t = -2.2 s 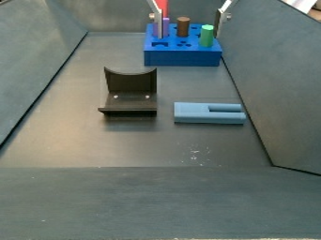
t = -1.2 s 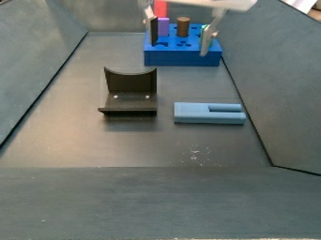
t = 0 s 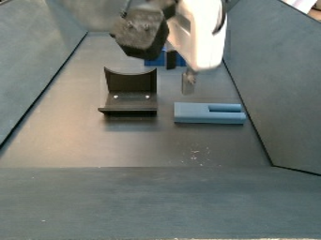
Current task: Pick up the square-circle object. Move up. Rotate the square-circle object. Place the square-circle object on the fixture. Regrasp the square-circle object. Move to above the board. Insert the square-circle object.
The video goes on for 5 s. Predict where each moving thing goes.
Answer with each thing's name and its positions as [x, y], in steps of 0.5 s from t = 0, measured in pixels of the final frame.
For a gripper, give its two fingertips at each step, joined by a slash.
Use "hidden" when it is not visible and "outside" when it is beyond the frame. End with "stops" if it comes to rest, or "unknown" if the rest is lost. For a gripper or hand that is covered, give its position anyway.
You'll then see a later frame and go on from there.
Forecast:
light blue square-circle object: [209, 113] [209, 113] [209, 113] [209, 113] [209, 113] [208, 112] [206, 110] [205, 108] [207, 96] [222, 86] [226, 85]
gripper: [170, 69]/[186, 91] [183, 85]/[190, 108] [182, 94]/[185, 117] [184, 99]/[187, 122] [183, 102]/[185, 125] [186, 105]/[188, 119] [184, 105]/[186, 115] [183, 104]/[184, 114] [184, 92]/[186, 102] [197, 84]/[200, 94] [204, 72]/[205, 82]

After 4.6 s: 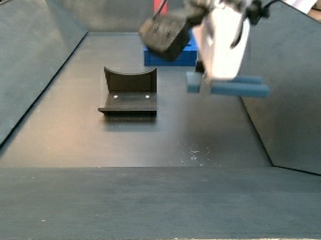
light blue square-circle object: [225, 85] [226, 85] [226, 86] [226, 87] [221, 89] [213, 92] [209, 106] [205, 118] [202, 126] stops
gripper: [200, 79]/[203, 89] [204, 72]/[204, 82] [207, 73]/[201, 81] [210, 74]/[198, 80] [212, 76]/[196, 78] [213, 77]/[195, 77] [211, 91]/[194, 91] [207, 109]/[191, 109] [215, 110]/[180, 110] [220, 90]/[181, 89] [225, 73]/[185, 75]

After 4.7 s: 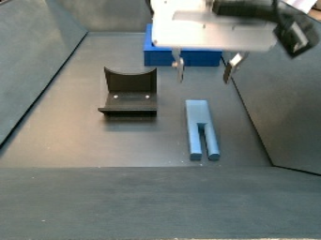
gripper: [222, 82]/[182, 81] [222, 75]/[185, 80] [217, 73]/[190, 85] [211, 71]/[196, 88] [205, 69]/[203, 90] [198, 69]/[211, 91] [192, 70]/[218, 90] [187, 72]/[223, 87] [184, 74]/[225, 84] [183, 77]/[225, 81] [183, 87]/[223, 89]

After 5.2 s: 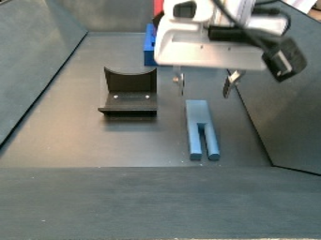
light blue square-circle object: [201, 128] [201, 128] [203, 122] [206, 107] [210, 85] [215, 56] [205, 39] [184, 35] [167, 33] [150, 32] [135, 32]
gripper: [183, 95]/[221, 97] [181, 110]/[217, 112] [190, 109]/[206, 110] [192, 93]/[209, 94] [194, 72]/[213, 74] [199, 43]/[220, 45] [189, 31]/[209, 30] [171, 27]/[189, 26] [158, 26]/[176, 25] [142, 20]/[160, 21] [127, 17]/[145, 18]

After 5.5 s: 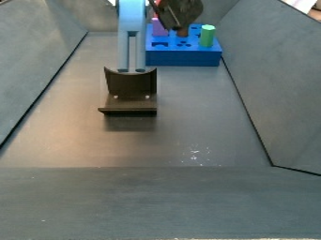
light blue square-circle object: [132, 33] [133, 35] [133, 61] [133, 75] stops
gripper: [123, 14]/[141, 14] [123, 13]/[141, 13] [125, 41]/[141, 41] [119, 59]/[148, 59] [112, 39]/[149, 40] [108, 13]/[149, 13] [130, 14]/[170, 13] [154, 14]/[194, 14] [165, 43]/[198, 47] [166, 51]/[195, 58] [169, 54]/[191, 58]

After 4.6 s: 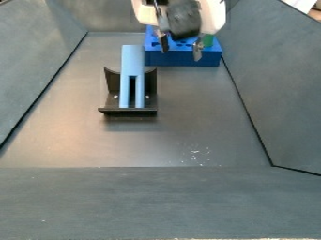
gripper: [167, 52]/[194, 58] [169, 54]/[190, 58] [172, 57]/[185, 53] [178, 61]/[180, 48] [181, 62]/[181, 48] [180, 62]/[183, 48] [169, 61]/[171, 46] [155, 61]/[155, 47] [146, 62]/[143, 47] [138, 62]/[133, 48] [135, 57]/[133, 50]

